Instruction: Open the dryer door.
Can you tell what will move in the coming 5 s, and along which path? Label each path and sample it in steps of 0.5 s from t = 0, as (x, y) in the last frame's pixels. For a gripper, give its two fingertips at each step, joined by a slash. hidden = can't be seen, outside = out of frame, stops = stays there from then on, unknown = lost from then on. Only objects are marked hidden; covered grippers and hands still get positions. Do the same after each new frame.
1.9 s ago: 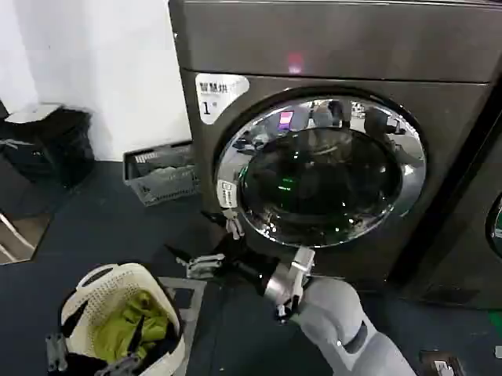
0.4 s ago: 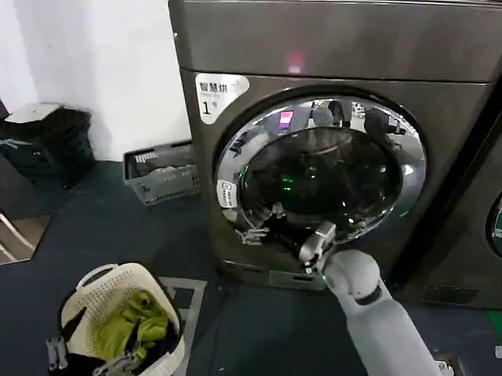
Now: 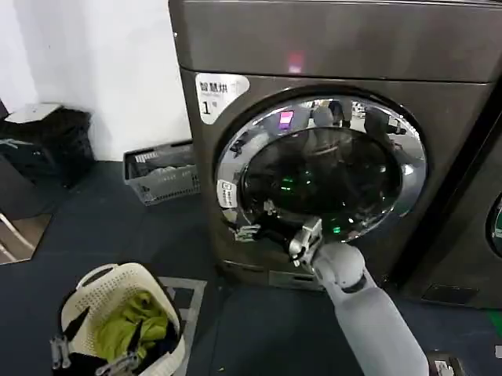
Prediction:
round chrome-rimmed glass dryer door: (321, 172) (321, 172) (320, 179) (320, 188) (320, 196) (324, 202) (328, 209) (333, 216) (337, 222) (339, 225) (340, 227)
left gripper: (89, 306)/(142, 320) (93, 309)/(146, 321) (92, 305)/(144, 318) (90, 302)/(141, 315) (79, 288)/(132, 297) (86, 246)/(130, 255) (111, 205)/(147, 219) (145, 186)/(173, 205) (182, 178)/(205, 202) (226, 191)/(247, 216) (263, 205)/(280, 233)
right gripper: (219, 219)/(247, 199) (208, 215)/(238, 193) (207, 236)/(238, 204) (215, 269)/(239, 226) (220, 288)/(246, 237) (235, 305)/(251, 253) (253, 324)/(258, 269) (267, 344)/(271, 282) (286, 355)/(291, 290) (327, 330)/(328, 275) (388, 296)/(396, 254)

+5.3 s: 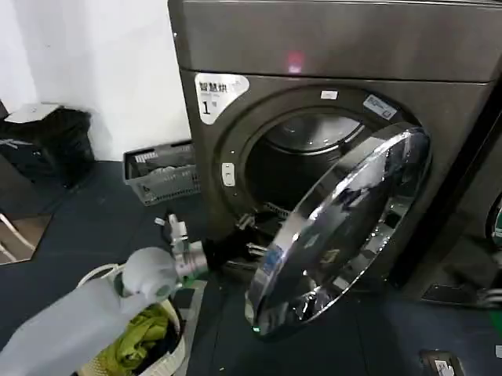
round chrome-rimmed glass dryer door: (340, 227) (381, 244) (421, 261) (449, 267) (469, 265) (480, 257) (483, 253) (484, 249) (485, 246) stops
left gripper: (278, 214)/(293, 244) (317, 221)/(337, 257) (356, 229)/(381, 270) (386, 230)/(415, 271) (411, 226)/(442, 265) (424, 230)/(463, 269) (429, 229)/(470, 265) (433, 227)/(475, 261) (435, 222)/(477, 257) (436, 218)/(478, 254) (406, 217)/(443, 260)

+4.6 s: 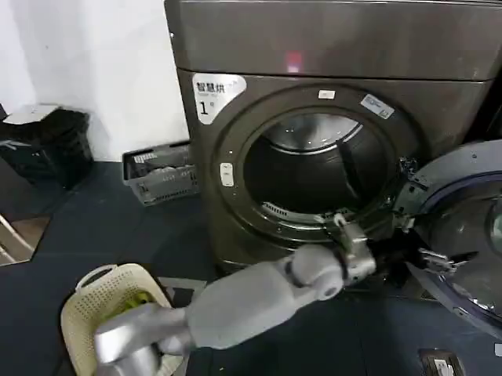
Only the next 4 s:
left gripper: (436, 217)/(478, 253) (398, 217)/(434, 261) (345, 220)/(372, 267) (271, 231)/(287, 273) (207, 255)/(221, 294) (161, 271)/(166, 313) (129, 278)/(130, 320) (116, 275)/(116, 322) (114, 269)/(111, 321)

